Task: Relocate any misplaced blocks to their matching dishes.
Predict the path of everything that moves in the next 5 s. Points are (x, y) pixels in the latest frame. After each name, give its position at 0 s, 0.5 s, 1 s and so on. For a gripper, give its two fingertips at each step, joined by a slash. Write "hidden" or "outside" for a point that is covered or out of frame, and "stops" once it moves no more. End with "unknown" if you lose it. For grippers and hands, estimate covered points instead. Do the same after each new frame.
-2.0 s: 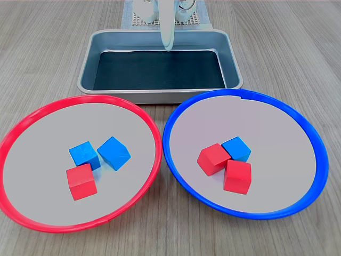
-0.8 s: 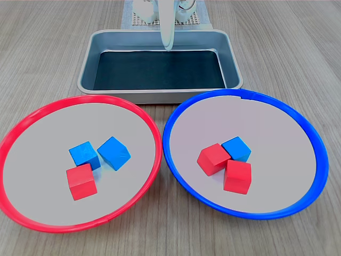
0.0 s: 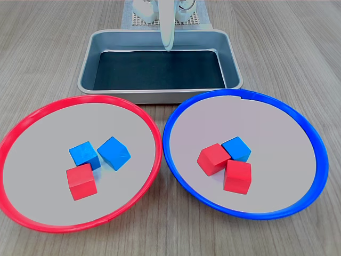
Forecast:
white robot gripper: (168, 50)/(167, 45) (168, 50)/(167, 45) (167, 33)/(165, 29) (173, 41)/(177, 39) (186, 68)/(197, 71) (198, 95)/(218, 103) (221, 109)/(249, 132) (218, 121)/(249, 147) (218, 138)/(259, 157) (217, 158)/(269, 166) (212, 174)/(264, 172)

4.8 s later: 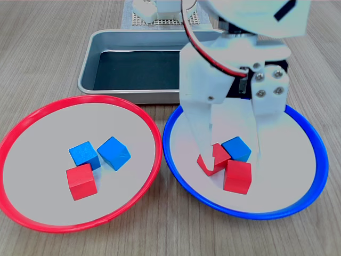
red cube: (238, 177) (238, 177) (238, 177) (233, 173) (230, 131) (75, 139) (62, 154) (48, 170) (58, 177) (71, 182) (71, 182)
red cube: (214, 159) (214, 159) (216, 152) (216, 151) (216, 147) stops
red cube: (82, 182) (82, 182) (82, 182) (82, 182) (82, 182) (82, 182) (82, 182) (82, 182) (90, 177) (97, 173) (97, 173)
white robot gripper: (210, 169)/(264, 170) (214, 180)/(265, 175) (218, 183)/(264, 185) (217, 181)/(250, 180) (212, 141)/(249, 149) (69, 140)/(87, 161) (54, 154)/(68, 177) (39, 169)/(49, 193) (50, 153)/(66, 176) (68, 133)/(93, 154) (89, 132)/(119, 152)

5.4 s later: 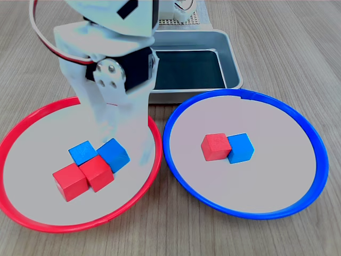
blue cube: (113, 155) (113, 153) (113, 152) (113, 150) (137, 144) (193, 152) (233, 170) (238, 171) stops
white robot gripper: (106, 138)/(136, 163) (105, 140)/(132, 165) (104, 142)/(127, 167) (103, 144)/(122, 169) (127, 138)/(149, 163) (178, 147)/(208, 167) (210, 167)/(251, 180) (206, 170)/(255, 183) (185, 131)/(226, 156) (189, 120)/(214, 149) (197, 120)/(215, 150)

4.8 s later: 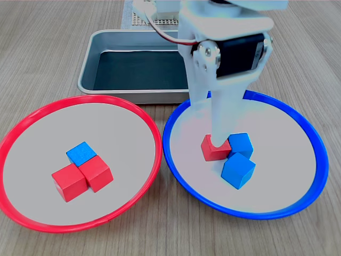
red cube: (216, 147) (216, 147) (216, 147) (216, 146) (214, 143) (214, 143) (207, 139) (169, 138) (132, 137) (122, 146) (119, 154)
white robot gripper: (198, 116)/(217, 146) (196, 126)/(213, 155) (202, 133)/(216, 162) (207, 137)/(219, 165) (211, 136)/(220, 159) (211, 137)/(220, 160) (202, 130)/(217, 156) (166, 128)/(180, 154) (129, 127)/(142, 153) (117, 137)/(133, 161) (111, 143)/(131, 168)

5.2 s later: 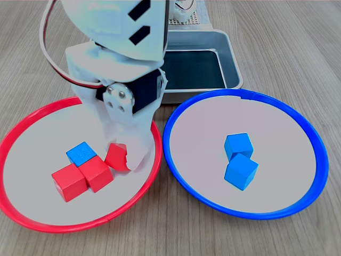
blue cube: (83, 157) (83, 157) (83, 157) (83, 157) (80, 159) (74, 161) stops
white robot gripper: (111, 144)/(132, 170) (105, 121)/(142, 150) (75, 126)/(120, 146) (63, 134)/(112, 144) (53, 140)/(104, 145) (48, 145)/(98, 147) (53, 146)/(101, 143) (44, 140)/(89, 133) (40, 141)/(83, 131) (37, 146)/(82, 134) (32, 150)/(80, 137)

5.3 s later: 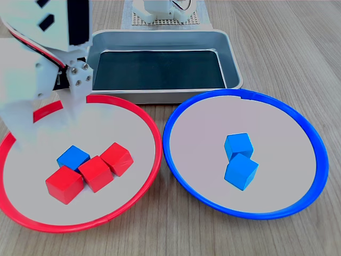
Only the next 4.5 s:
red cube: (64, 185) (64, 185) (64, 186) (65, 187) (67, 188) (69, 190) (71, 190) (74, 190) stops
red cube: (96, 174) (96, 174) (96, 174) (96, 174) (96, 174) (96, 174) (99, 177) (102, 182) (104, 185) (104, 185)
blue cube: (74, 161) (73, 161) (72, 162) (73, 162) (77, 160) (80, 159) (123, 151) (177, 141) (212, 140) (209, 161)
white robot gripper: (29, 153)/(79, 140) (35, 164)/(82, 146) (41, 170)/(85, 149) (48, 173)/(88, 151) (55, 172)/(91, 152) (63, 170)/(95, 152) (107, 162)/(138, 144) (161, 152)/(192, 134) (197, 150)/(227, 130) (196, 162)/(225, 153)

